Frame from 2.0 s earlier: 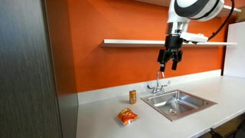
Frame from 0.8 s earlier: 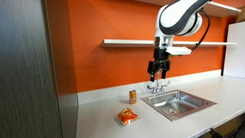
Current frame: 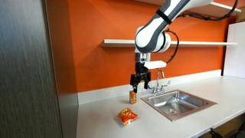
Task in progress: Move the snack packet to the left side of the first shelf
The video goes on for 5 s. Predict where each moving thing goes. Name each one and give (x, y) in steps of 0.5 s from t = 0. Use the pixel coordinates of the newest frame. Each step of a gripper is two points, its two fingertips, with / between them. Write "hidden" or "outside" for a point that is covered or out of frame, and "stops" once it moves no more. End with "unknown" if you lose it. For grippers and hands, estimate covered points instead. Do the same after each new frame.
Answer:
gripper: (145, 89)/(136, 92) (140, 95)/(131, 99) (137, 101)/(128, 106) (134, 107)/(125, 111) (133, 110)/(124, 115) (132, 112)/(123, 116) (132, 112)/(124, 117) (132, 114)/(125, 118) (129, 114)/(127, 115) stops

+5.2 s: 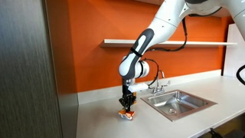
orange snack packet: (127, 114) (126, 108) (130, 103) (135, 95) (141, 81) (144, 66) (143, 52) (140, 42) (137, 36) (135, 35) (132, 35)
gripper: (128, 112)/(127, 112) (127, 106)/(126, 106) (130, 101)/(129, 101) (137, 94)/(136, 94) (143, 79)/(142, 80) (146, 62)/(144, 63) (144, 49)/(143, 49) (142, 39)/(140, 39) (138, 33)/(137, 33) (136, 29)/(135, 29) (133, 30)/(131, 30)

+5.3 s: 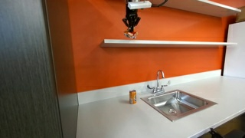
gripper: (132, 32)/(131, 32) (131, 34)/(130, 35) (130, 36)/(128, 36) (133, 34)/(126, 35) (135, 32)/(125, 34) (138, 29)/(128, 31) (143, 27)/(132, 30) (155, 34)/(142, 37) (166, 45)/(152, 49) (169, 54)/(156, 57) (176, 59)/(164, 62)

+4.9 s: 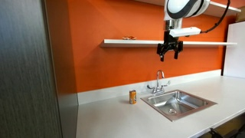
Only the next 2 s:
gripper: (175, 59)/(163, 61) (179, 63)/(167, 66) (180, 68)/(168, 70) stops

